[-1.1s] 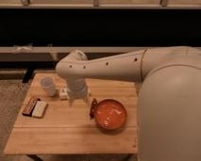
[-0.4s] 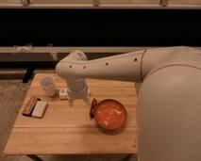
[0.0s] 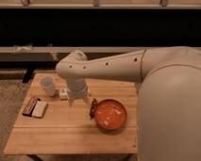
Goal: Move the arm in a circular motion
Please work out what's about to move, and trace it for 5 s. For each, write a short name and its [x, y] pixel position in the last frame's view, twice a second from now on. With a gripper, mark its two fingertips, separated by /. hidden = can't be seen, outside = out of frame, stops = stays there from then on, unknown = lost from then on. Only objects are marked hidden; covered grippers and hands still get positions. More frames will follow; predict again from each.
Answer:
robot's right gripper: [71, 106]/[91, 104] [71, 106]/[91, 104] [71, 106]/[91, 104] [71, 106]/[91, 104] [86, 109]/[106, 110] [111, 104]/[130, 108] [117, 90]/[134, 94] [102, 81]/[118, 83] [83, 75]/[99, 75] [61, 79]/[77, 75] [45, 92]/[62, 84]

